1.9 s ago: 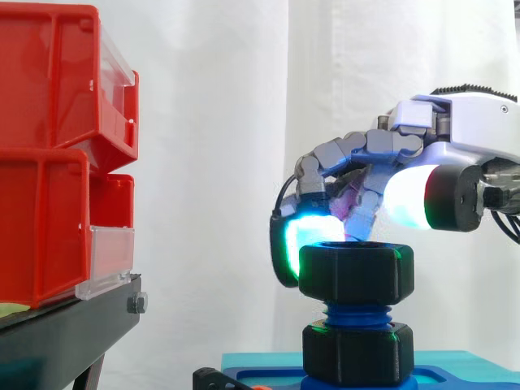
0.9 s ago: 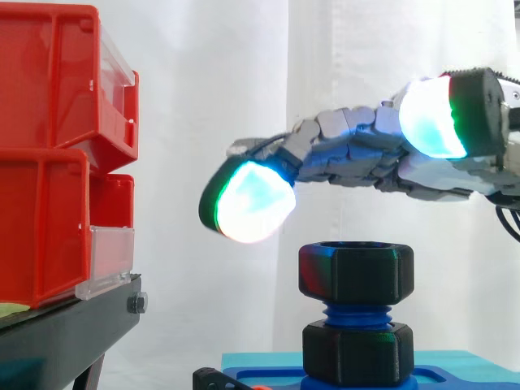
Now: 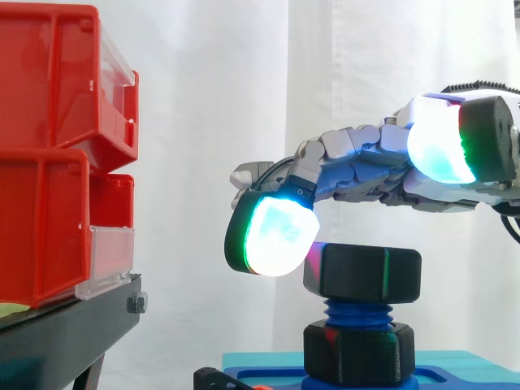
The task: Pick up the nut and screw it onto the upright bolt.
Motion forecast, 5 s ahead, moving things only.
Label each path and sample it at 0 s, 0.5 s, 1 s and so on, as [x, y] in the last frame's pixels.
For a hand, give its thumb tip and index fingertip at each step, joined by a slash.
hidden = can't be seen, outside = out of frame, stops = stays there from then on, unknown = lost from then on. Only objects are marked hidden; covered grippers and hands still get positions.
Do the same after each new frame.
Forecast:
five-fingered robot hand: [413, 146]/[268, 268] [405, 167]/[283, 270] [399, 168]/[304, 272] [396, 167]/[357, 275] [392, 160]/[297, 253] [392, 142]/[247, 217] [395, 120]/[219, 212] [400, 144]/[253, 271] [396, 162]/[283, 288] [389, 176]/[308, 291] [386, 183]/[333, 298]

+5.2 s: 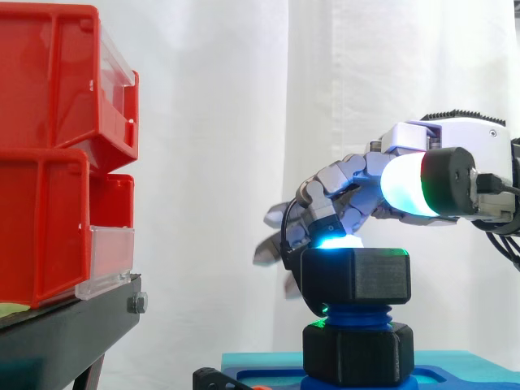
five-fingered robot hand: [386, 184]/[343, 302] [384, 187]/[338, 297] [387, 168]/[286, 253] [394, 138]/[246, 227] [402, 133]/[251, 245] [403, 148]/[272, 265] [399, 164]/[297, 275] [397, 173]/[316, 281] [396, 173]/[327, 280] [396, 159]/[301, 252] [399, 143]/[252, 220]

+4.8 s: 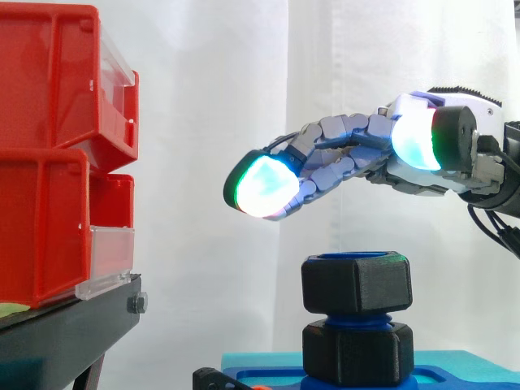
five-fingered robot hand: [396, 139]/[253, 211] [403, 148]/[249, 234] [409, 157]/[244, 257] [413, 166]/[243, 276] [409, 176]/[260, 283] [405, 185]/[283, 288] [406, 190]/[325, 288] [404, 166]/[299, 248] [405, 157]/[271, 235] [412, 168]/[270, 256] [412, 179]/[285, 271]

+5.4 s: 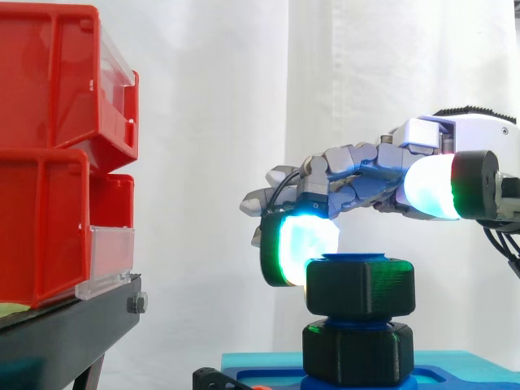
five-fingered robot hand: [409, 186]/[305, 280] [410, 178]/[287, 265] [412, 170]/[269, 251] [411, 175]/[278, 262] [411, 184]/[294, 278] [410, 183]/[292, 275] [409, 176]/[278, 259] [409, 173]/[266, 250] [414, 183]/[257, 267] [414, 193]/[263, 279] [411, 202]/[279, 287]

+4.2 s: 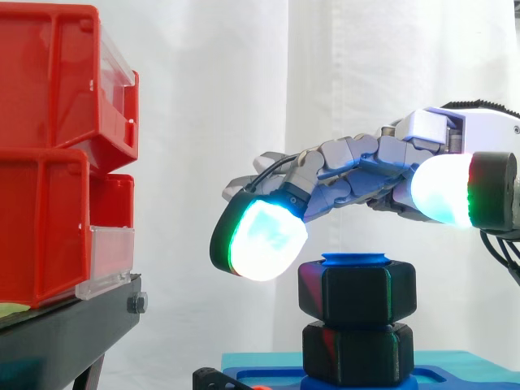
five-fingered robot hand: [416, 188]/[253, 274] [413, 197]/[269, 282] [409, 206]/[285, 291] [405, 201]/[320, 289] [401, 179]/[285, 256] [404, 174]/[268, 255] [410, 174]/[260, 264] [414, 182]/[265, 280] [413, 193]/[283, 295] [407, 203]/[310, 302] [404, 204]/[306, 302]

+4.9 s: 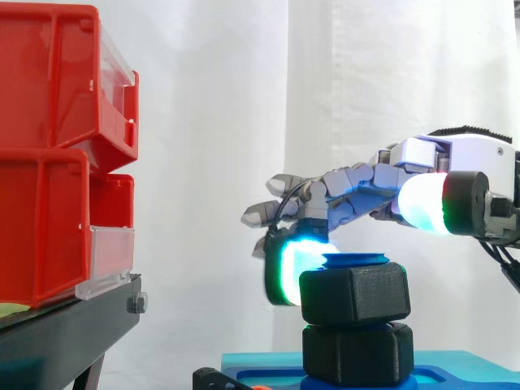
five-fingered robot hand: [404, 202]/[307, 300] [403, 215]/[301, 311] [402, 229]/[296, 322] [398, 229]/[285, 318] [380, 173]/[257, 256] [381, 176]/[255, 267] [387, 195]/[259, 297] [385, 208]/[268, 313] [382, 210]/[287, 313] [380, 201]/[287, 297] [381, 166]/[234, 253]

